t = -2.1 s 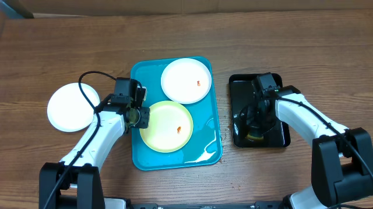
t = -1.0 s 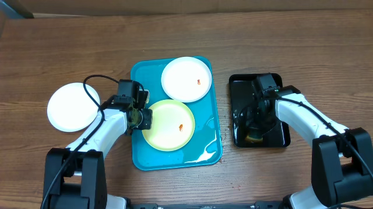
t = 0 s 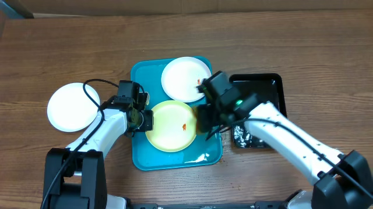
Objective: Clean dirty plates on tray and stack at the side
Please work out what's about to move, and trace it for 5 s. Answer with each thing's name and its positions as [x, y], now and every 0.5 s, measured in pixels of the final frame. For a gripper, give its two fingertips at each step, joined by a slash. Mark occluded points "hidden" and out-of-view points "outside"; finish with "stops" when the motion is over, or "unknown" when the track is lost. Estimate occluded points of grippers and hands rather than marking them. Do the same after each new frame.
yellow plate: [171, 126] [173, 127] [175, 127] [176, 127] [176, 127] [175, 128] [162, 118] [156, 121] [155, 108] [155, 104] [156, 104]
yellow-green sponge: [200, 119] [175, 127] [176, 130] [192, 126] [207, 120] [223, 114] [238, 107] [247, 119] stops
robot's left gripper: [146, 123]/[146, 123] [148, 124]/[148, 124] [149, 124]/[149, 124] [151, 124]/[151, 124] [155, 124]/[155, 124] [150, 126]/[150, 126] [138, 114]/[138, 114] [135, 111]/[135, 111] [140, 99]/[140, 99] [146, 94]/[146, 94] [146, 94]/[146, 94]
robot's right gripper: [200, 119]/[200, 119] [172, 129]/[172, 129] [177, 131]/[177, 131] [199, 121]/[199, 121] [208, 122]/[208, 122] [228, 113]/[228, 113] [238, 100]/[238, 100] [250, 117]/[250, 117] stops

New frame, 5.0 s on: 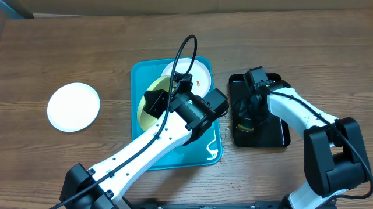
yellow plate: [156, 104] [156, 103] [156, 111] [104, 95] [60, 106] [69, 110] [73, 106] stops
white plate: [186, 81] [186, 81] [186, 81] [186, 81] [186, 81] [186, 81] [186, 81] [186, 81] [186, 81] [185, 100] [180, 111]
robot's left gripper: [146, 94]/[146, 94] [146, 94]/[146, 94] [137, 101]/[137, 101] [75, 103]/[75, 103] [36, 125]/[36, 124] [41, 130]/[51, 118] [80, 103]/[95, 93] [151, 74]/[166, 74] [157, 86]/[169, 85] [162, 98]/[163, 98] [147, 120]/[151, 120]

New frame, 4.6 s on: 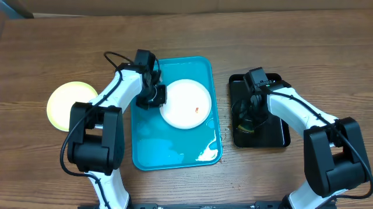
white plate: [185, 104] [179, 112] [175, 117] [175, 117] [175, 117] [175, 116] stops
yellow-green sponge: [247, 121] [247, 122] [247, 123] [247, 123] [247, 124] [249, 121] [251, 116] [252, 115] [254, 116] [229, 109] [199, 111]
robot's left gripper: [161, 104]/[161, 104] [144, 119]/[154, 118] [137, 106]/[150, 106] [125, 101]/[153, 101] [145, 110]/[152, 111] [150, 115]/[150, 115] [148, 116]/[149, 116] [149, 116]/[150, 116] [149, 116]/[150, 116] [150, 116]/[150, 116] [152, 117]/[152, 117]
robot's right gripper: [248, 119]/[250, 120] [249, 120]/[250, 121] [249, 121]/[250, 121] [249, 121]/[250, 121] [249, 121]/[250, 121] [249, 120]/[250, 120] [255, 115]/[255, 115] [252, 119]/[252, 119] [256, 115]/[256, 115] [216, 108]/[216, 108] [184, 106]/[184, 106]

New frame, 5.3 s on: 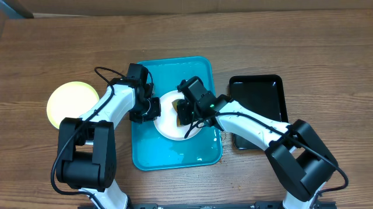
white plate: [179, 115] [180, 115] [183, 115] [193, 111] [202, 104] [203, 104] [204, 104] [196, 101] [176, 93] [169, 99] [174, 109]
yellow-green sponge: [181, 113] [190, 113] [199, 113] [206, 109] [210, 102] [233, 99] [255, 106] [251, 118] stops
robot's left gripper: [154, 117]/[154, 117] [156, 118]/[156, 118] [154, 119]/[154, 119] [142, 116]/[142, 116] [143, 116]/[143, 116] [160, 101]/[172, 101] [169, 101]/[181, 103] [176, 108]/[176, 108] [149, 85]/[149, 85] [142, 84]/[142, 84] [151, 88]/[151, 88]
robot's right gripper: [182, 112]/[182, 112] [195, 116]/[195, 116] [206, 114]/[206, 114] [219, 104]/[219, 104] [215, 97]/[215, 97] [241, 94]/[241, 94] [254, 104]/[254, 104] [251, 113]/[252, 114] stops

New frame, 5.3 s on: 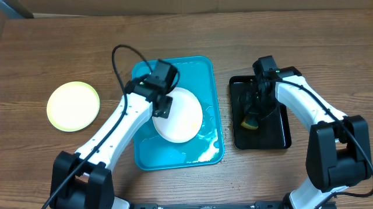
white plate: [178, 115] [180, 119] [177, 119] [179, 119] [180, 120] [182, 120] [179, 121] [170, 117] [163, 106] [170, 95] [170, 94]
yellow-green sponge: [251, 120] [227, 117] [209, 117] [194, 115] [192, 123] [200, 120] [217, 110] [238, 107] [248, 114] stops
robot's left gripper: [153, 106]/[153, 106] [152, 113]/[155, 113] [149, 116]/[154, 117] [154, 116]/[154, 116] [154, 117]/[154, 117] [156, 120]/[156, 120] [154, 120]/[154, 120] [145, 113]/[145, 113] [138, 99]/[138, 99] [154, 87]/[154, 87] [161, 86]/[161, 86]
robot's right gripper: [251, 114]/[251, 114] [226, 116]/[226, 116] [208, 116]/[208, 116] [198, 113]/[198, 113] [192, 124]/[192, 124] [209, 119]/[209, 119] [224, 106]/[224, 106] [253, 93]/[253, 93] [249, 112]/[249, 112] stops

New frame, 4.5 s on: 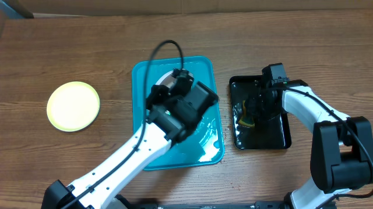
white plate: [170, 95] [170, 94] [169, 93] [164, 93] [138, 99] [87, 104] [62, 105] [71, 106] hidden hidden [73, 106]
robot's left gripper: [154, 87]/[154, 87] [161, 86]/[161, 86] [159, 85]/[160, 85] [159, 85]/[160, 85] [125, 97]/[126, 97] [59, 116]/[59, 116] [39, 122]/[39, 122] [39, 131]/[61, 108] [85, 101]/[117, 94] [101, 110]/[131, 108] [106, 119]/[139, 123]
robot's right gripper: [247, 112]/[249, 113] [247, 112]/[249, 113] [247, 112]/[249, 113] [247, 112]/[249, 113] [248, 114]/[249, 114] [248, 115]/[249, 115] [248, 115]/[249, 115] [248, 115]/[249, 115] [245, 116]/[254, 118] [246, 106]/[256, 107] [247, 108]/[277, 105]

